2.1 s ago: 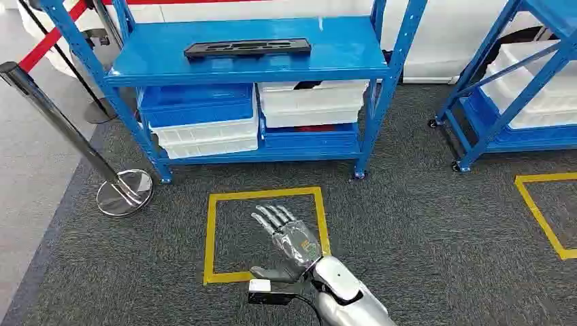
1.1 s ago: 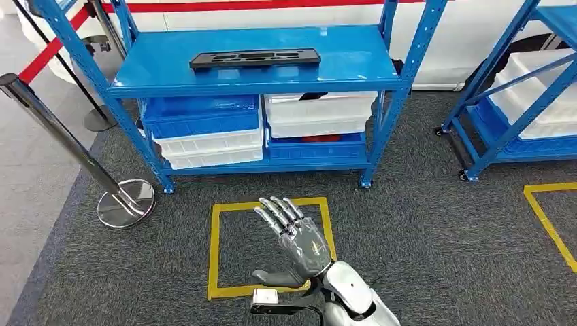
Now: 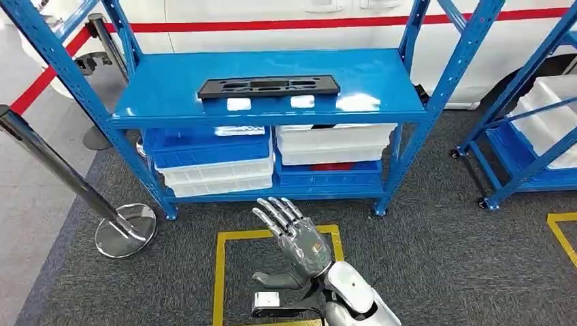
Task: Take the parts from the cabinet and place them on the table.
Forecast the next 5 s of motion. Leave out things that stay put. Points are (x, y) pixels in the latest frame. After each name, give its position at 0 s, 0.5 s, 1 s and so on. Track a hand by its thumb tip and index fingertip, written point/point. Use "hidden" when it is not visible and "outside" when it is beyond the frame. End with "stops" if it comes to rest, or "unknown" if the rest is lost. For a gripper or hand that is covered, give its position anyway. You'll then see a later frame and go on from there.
black plastic license plate bracket: (269, 86) (285, 103) (279, 127) (290, 150) (279, 164) (279, 165) (282, 166) (288, 168) (280, 169) (286, 166) (275, 165)
right five-fingered robot hand: (253, 276)/(253, 210) (253, 277)/(253, 212) (254, 278)/(255, 213) (255, 276)/(256, 212) (258, 273)/(258, 205) (267, 243)/(254, 188) (274, 220)/(249, 175) (278, 207)/(244, 167) (282, 191)/(254, 157) (289, 182)/(269, 160) (288, 179)/(273, 166)

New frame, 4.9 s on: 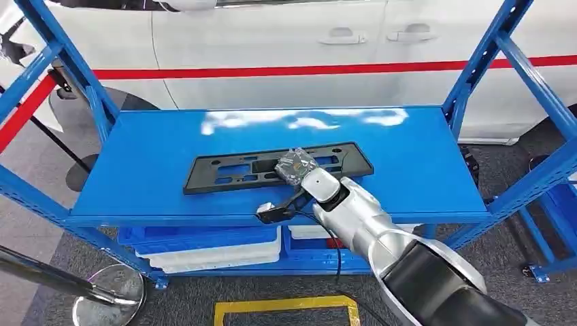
black plastic license plate bracket: (279, 167) (259, 153) (233, 115) (238, 113) (260, 138) (269, 144) (277, 144) (285, 142) (290, 139) (294, 142) (301, 141)
right five-fingered robot hand: (289, 181)/(276, 168) (281, 173)/(264, 156) (259, 162)/(261, 139) (257, 180)/(277, 153) (270, 212)/(296, 184) (276, 222)/(304, 192) (281, 222)/(310, 191) (286, 219)/(315, 189) (287, 217)/(318, 188) (290, 219)/(321, 191) (295, 218)/(327, 191)

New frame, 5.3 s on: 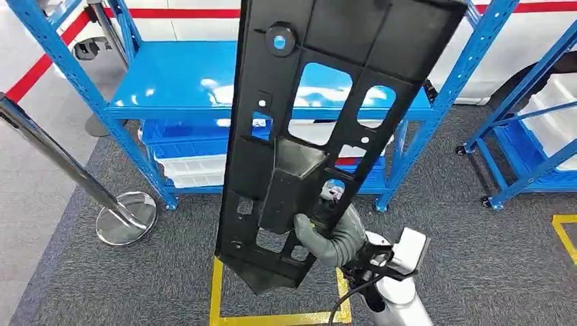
black plastic license plate bracket: (307, 140) (307, 140) (308, 139) (305, 140) (305, 140) (320, 151) (335, 162) (350, 173) (365, 183) (364, 177) (363, 171)
right five-fingered robot hand: (298, 217)/(331, 190) (298, 216)/(331, 189) (298, 214)/(331, 188) (297, 217)/(328, 191) (297, 216)/(329, 190) (305, 231)/(340, 208) (312, 246)/(350, 225) (322, 260)/(362, 241) (334, 272)/(374, 256) (333, 264)/(372, 247) (332, 256)/(370, 238)

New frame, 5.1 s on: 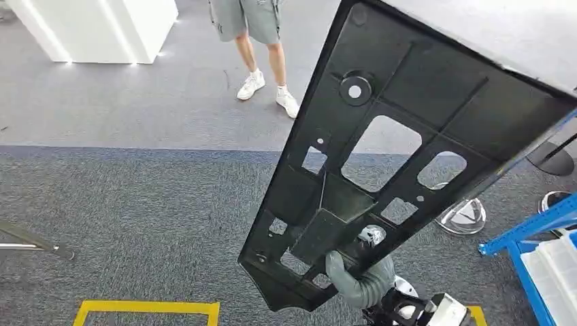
black plastic license plate bracket: (363, 169) (363, 169) (363, 164) (362, 164) (362, 165) (361, 166) (363, 164) (362, 165) (348, 169) (333, 173) (328, 170)
right five-fingered robot hand: (332, 255)/(370, 236) (331, 255)/(369, 236) (330, 249)/(368, 231) (328, 249)/(367, 231) (329, 250)/(367, 232) (327, 251)/(365, 233) (328, 249)/(367, 231) (329, 249)/(367, 231) (323, 252)/(359, 232) (315, 253)/(350, 232) (314, 251)/(349, 229)

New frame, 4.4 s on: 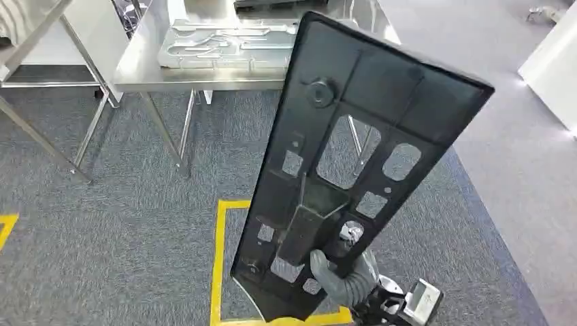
black plastic license plate bracket: (334, 174) (329, 171) (325, 169) (325, 171) (324, 173) (323, 175) (321, 177) (317, 177) (315, 157) (335, 80) (371, 13)
right five-fingered robot hand: (316, 253)/(350, 232) (314, 251)/(349, 230) (313, 250)/(348, 228) (314, 252)/(348, 231) (313, 254)/(347, 232) (312, 255)/(346, 233) (310, 257)/(344, 233) (307, 255)/(340, 231) (307, 237)/(338, 215) (331, 137)/(360, 119) (370, 37)/(392, 19)

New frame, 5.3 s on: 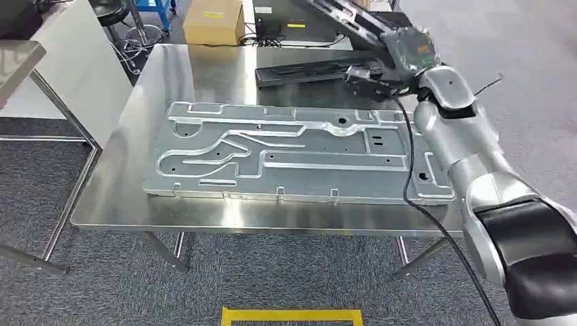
black plastic license plate bracket: (365, 25) (354, 125) (357, 135) (347, 128) (343, 112) (341, 95) (338, 78) (324, 63) (315, 48) (307, 34) (305, 26)
right five-fingered robot hand: (374, 59)/(383, 38) (359, 142)/(352, 123) (354, 146)/(343, 122) (335, 114)/(346, 70) outside outside outside outside outside outside outside

